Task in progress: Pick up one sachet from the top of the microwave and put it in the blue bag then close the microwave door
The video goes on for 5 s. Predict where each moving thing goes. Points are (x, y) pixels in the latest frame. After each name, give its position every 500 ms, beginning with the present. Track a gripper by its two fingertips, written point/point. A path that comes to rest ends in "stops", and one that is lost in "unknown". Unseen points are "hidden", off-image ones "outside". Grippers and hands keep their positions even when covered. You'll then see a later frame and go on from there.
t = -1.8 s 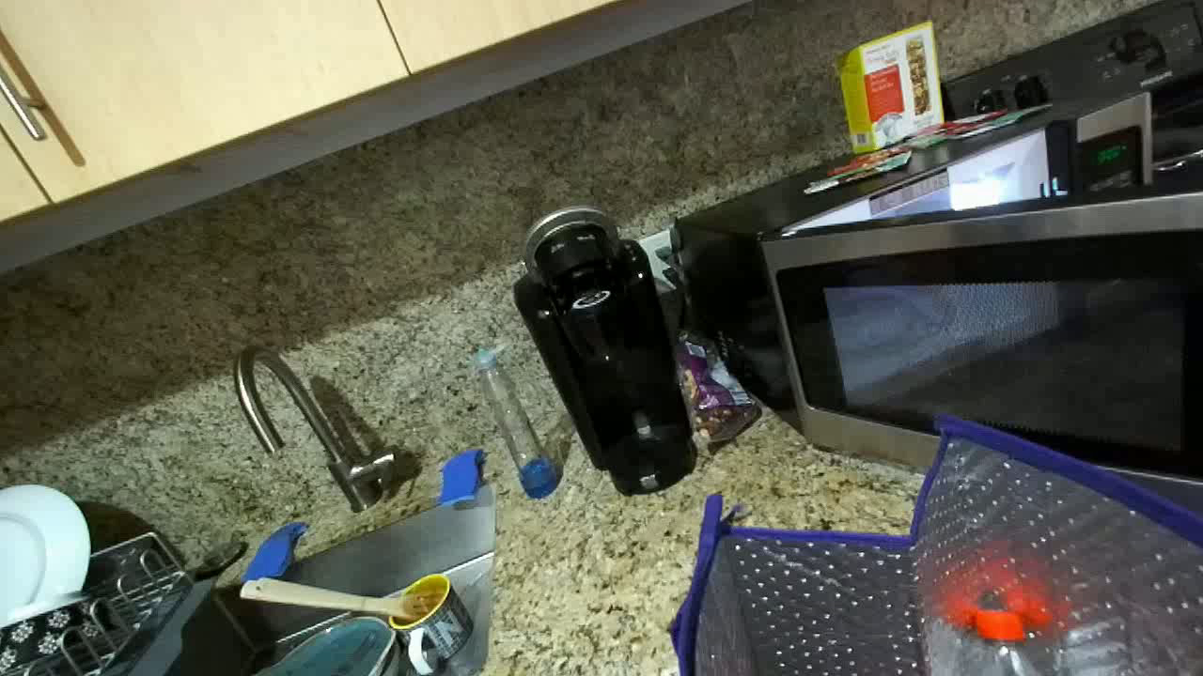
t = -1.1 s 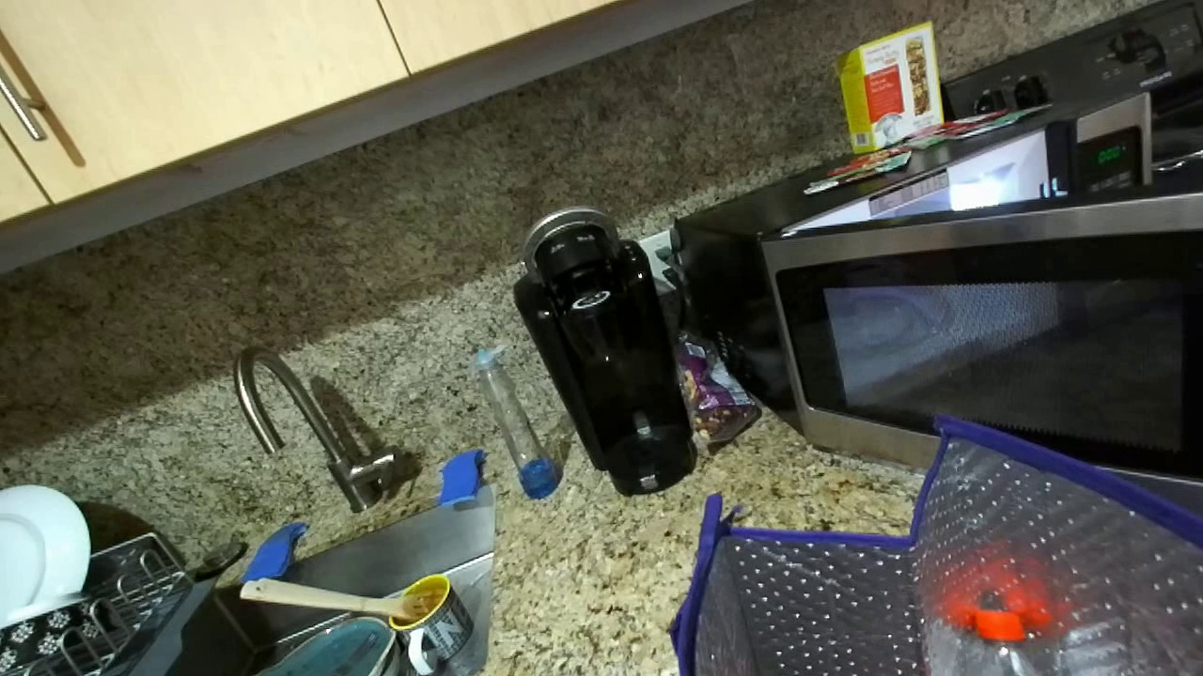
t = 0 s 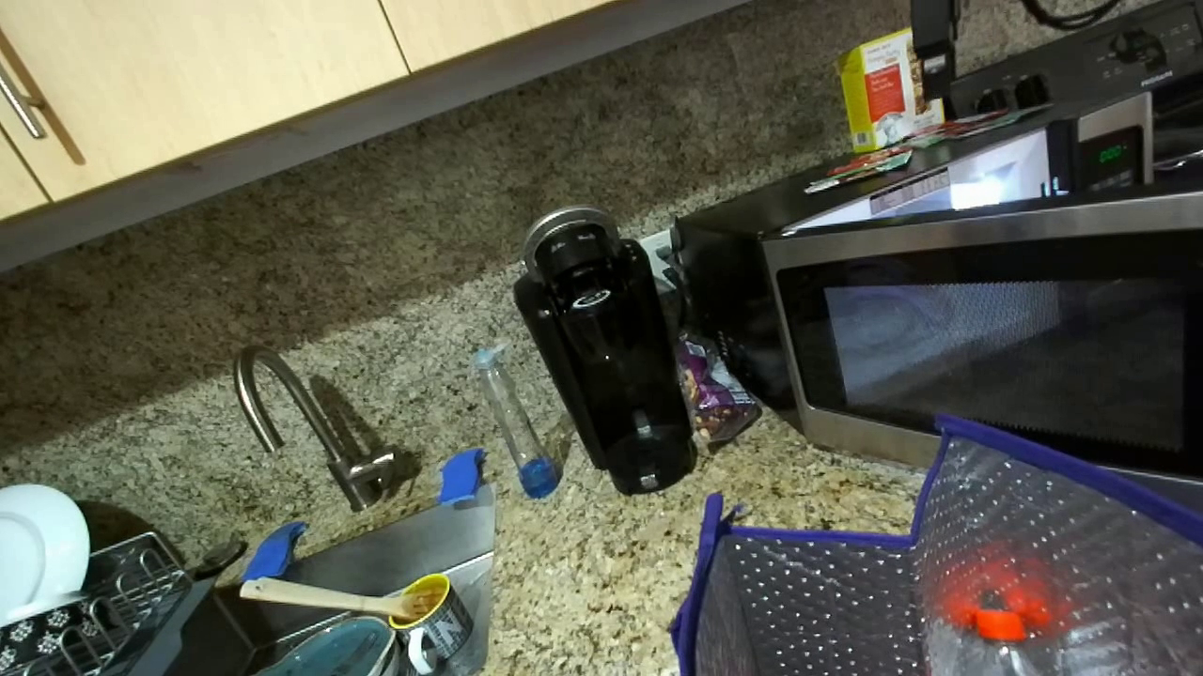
gripper: (945, 83)/(938, 99) (920, 99)/(911, 117) (883, 122)/(864, 149) (896, 143)/(873, 174) (888, 148)/(864, 180) (878, 151)/(855, 181) (864, 165)/(852, 181) (854, 177)/(853, 179) (855, 172)/(849, 180) (853, 145)/(835, 165) (863, 140)/(840, 162)

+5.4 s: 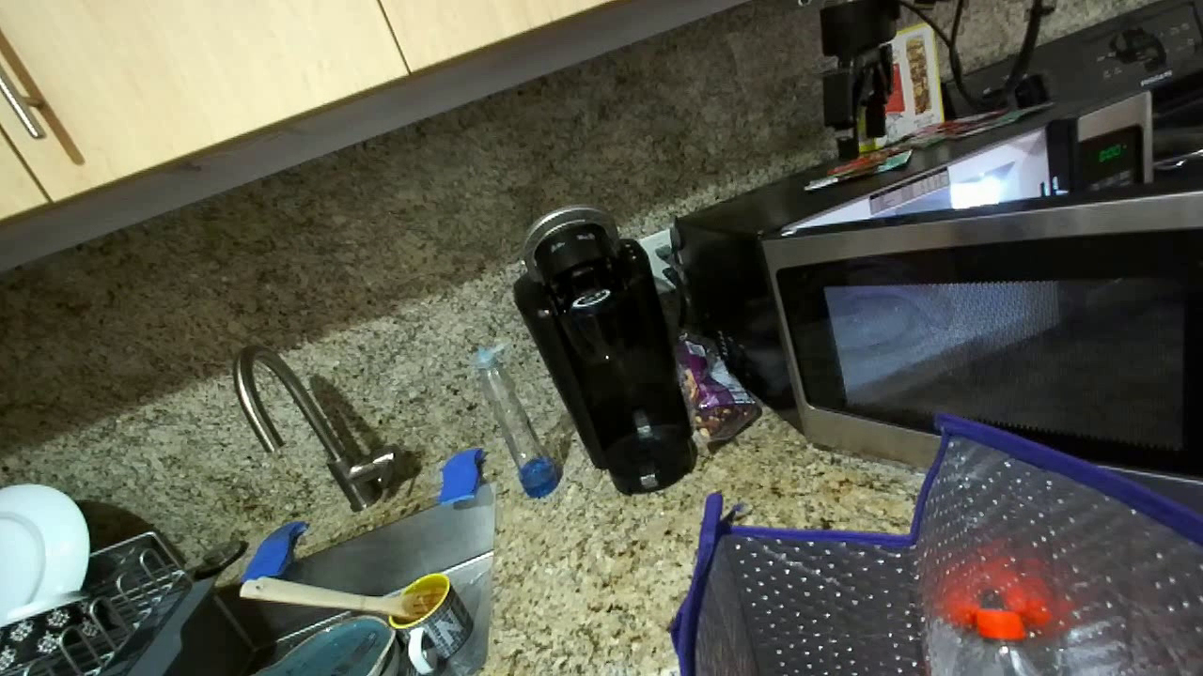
gripper: (877, 138)/(850, 160) (897, 136)/(867, 156) (895, 136)/(865, 158) (884, 135)/(850, 158) (881, 138)/(842, 160) (890, 141)/(848, 164) (897, 143)/(853, 167) (897, 143)/(853, 167) (897, 143)/(853, 167) (889, 158)/(846, 182) (873, 164)/(827, 187)

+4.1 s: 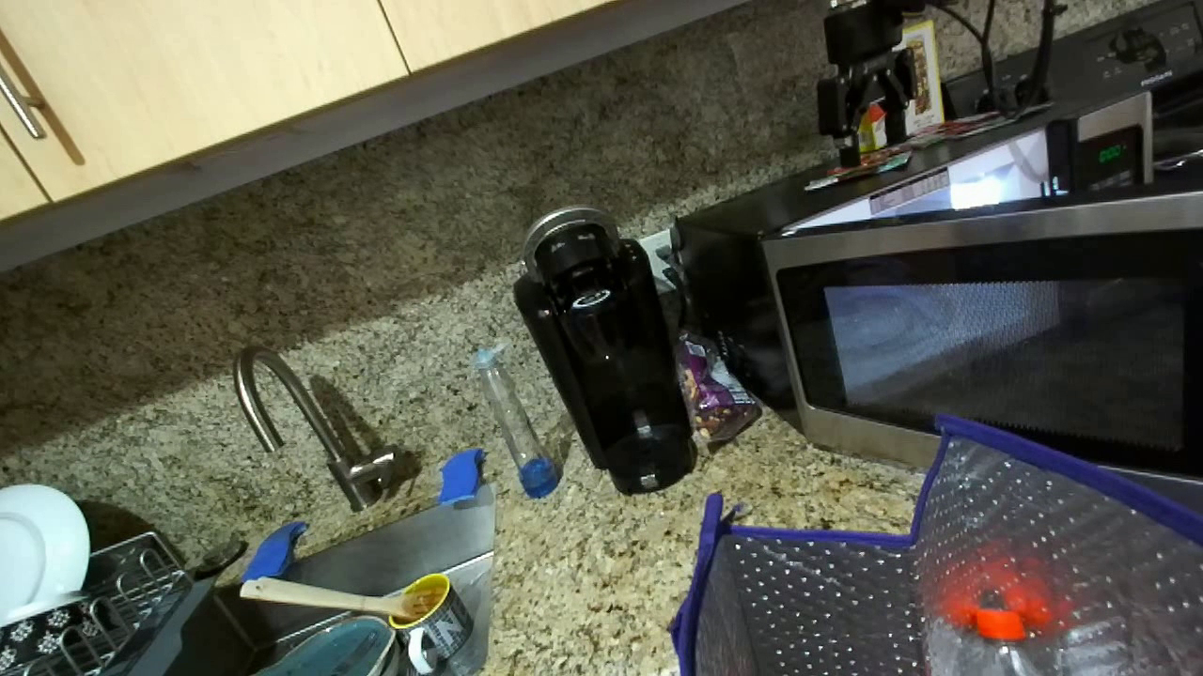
red and white sachet: (836, 180) (836, 180) (836, 180) (837, 180) (840, 179) (842, 178) (809, 164) (806, 174) (808, 190) (805, 193) (790, 196)
gripper: (896, 144)/(853, 167) (883, 164)/(840, 188) (872, 164)/(825, 187) (873, 168)/(831, 186) (870, 189)/(853, 195) (861, 195)/(858, 196) (838, 173)/(835, 175) (836, 146)/(824, 151) (867, 152)/(835, 167) (857, 181)/(819, 195) (854, 186)/(823, 195)

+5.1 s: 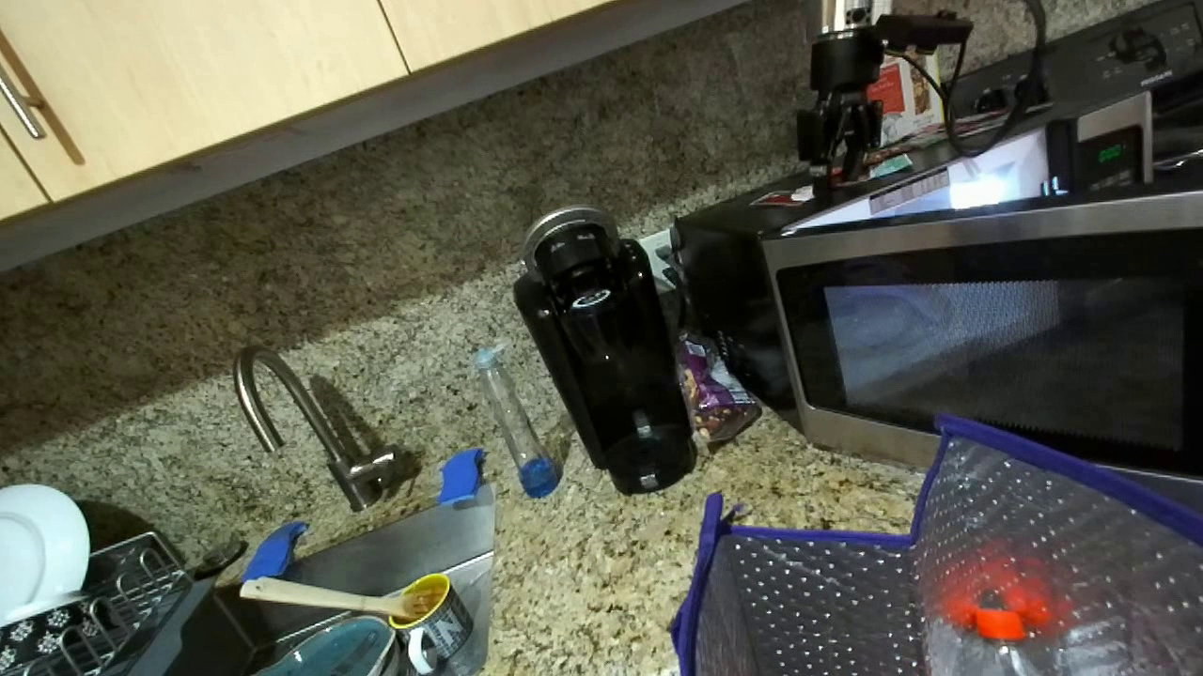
gripper: (850, 188)/(823, 196) (831, 195)/(823, 197) (831, 193)/(827, 194) (843, 188)/(824, 192) (855, 182)/(817, 189) (862, 179)/(822, 188) (885, 200)/(853, 205) (885, 206)/(858, 210) (850, 178)/(825, 186) (825, 145)/(799, 160) (862, 157)/(835, 178)

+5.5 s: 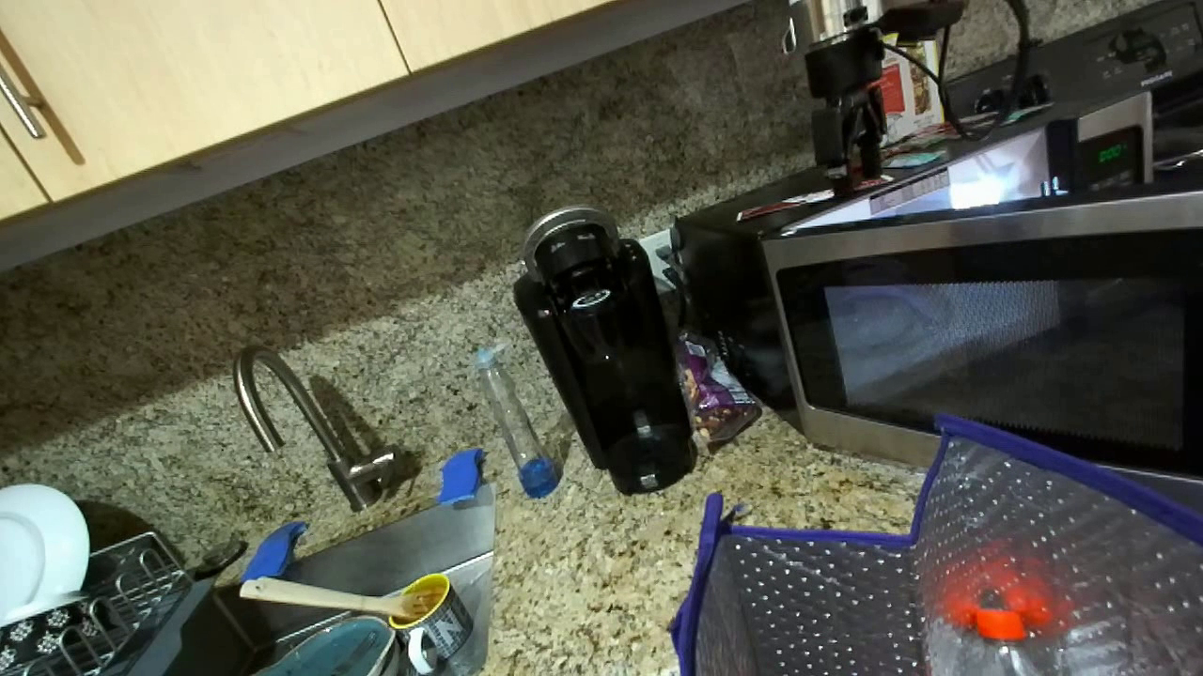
green and white sachet: (851, 186) (851, 185) (846, 175) (823, 180) (808, 170) (796, 152) (817, 203) (792, 234) (801, 277) (932, 321) (1003, 361)
steel and glass microwave door: (1015, 342) (1015, 342) (1015, 342) (1015, 342) (1015, 342) (1015, 342) (1015, 347) (981, 428) (1003, 405) (1017, 349) (1008, 315)
blue bag with silver lining: (959, 586) (959, 586) (959, 586) (959, 586) (959, 586) (959, 586) (959, 586) (902, 601) (951, 593) stops
clear bottle with orange cap: (1000, 642) (1000, 642) (1000, 642) (1000, 642) (1000, 642) (1000, 642) (1000, 642) (977, 654) hidden hidden hidden
gripper: (873, 177)/(846, 198) (868, 183)/(851, 196) (863, 189)/(859, 192) (848, 195)/(846, 196) (807, 205)/(805, 207) (807, 162)/(806, 164) (855, 231)/(857, 232) (820, 258)/(824, 260) (815, 284)/(820, 287) (981, 331)/(991, 335) (1036, 356)/(1048, 360)

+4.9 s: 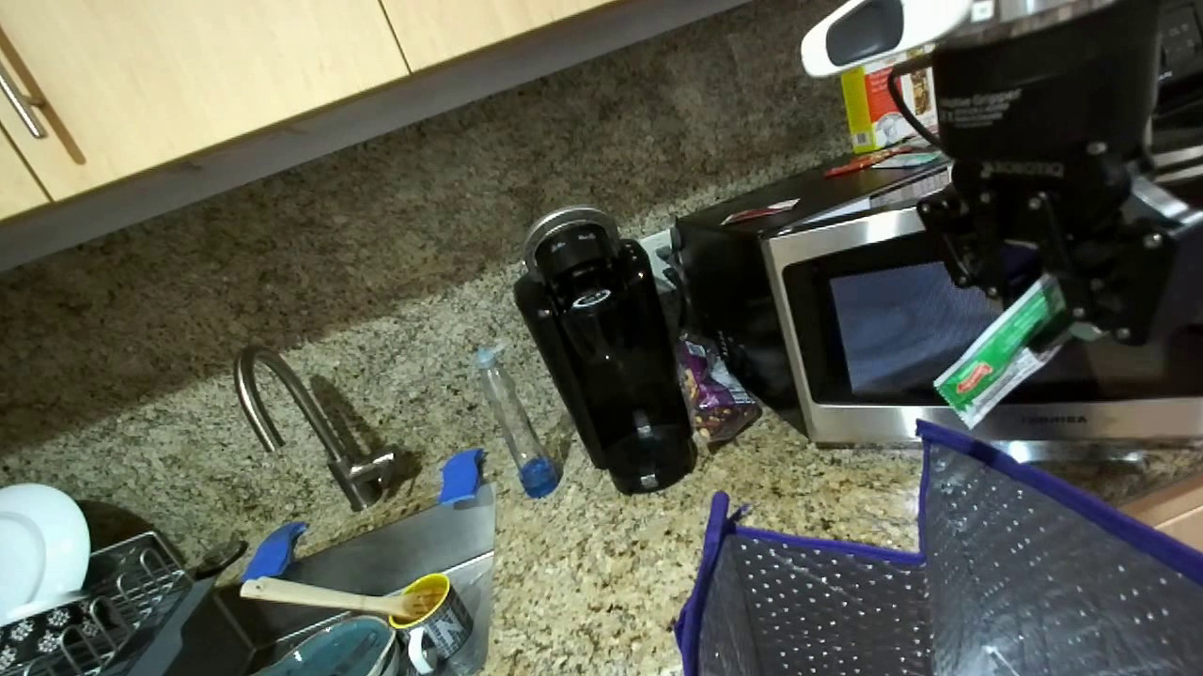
green and white sachet: (1006, 351) (987, 426) (982, 523) (992, 610) hidden hidden hidden hidden hidden hidden hidden
steel and glass microwave door: (1011, 317) (989, 303) (973, 293) (970, 291) (970, 291) (979, 294) (987, 296) (989, 297) (989, 297) (975, 290) (967, 286)
gripper: (1036, 355)/(1048, 360) (1023, 402)/(1035, 408) (1009, 526)/(1022, 534) (989, 643)/(1002, 652) (919, 655)/outside (863, 529)/(988, 620) (895, 298)/(1011, 366) (1019, 227)/(1096, 269) (1049, 224)/(1116, 265) (1059, 214)/(1105, 253) (1040, 218)/(1082, 258)

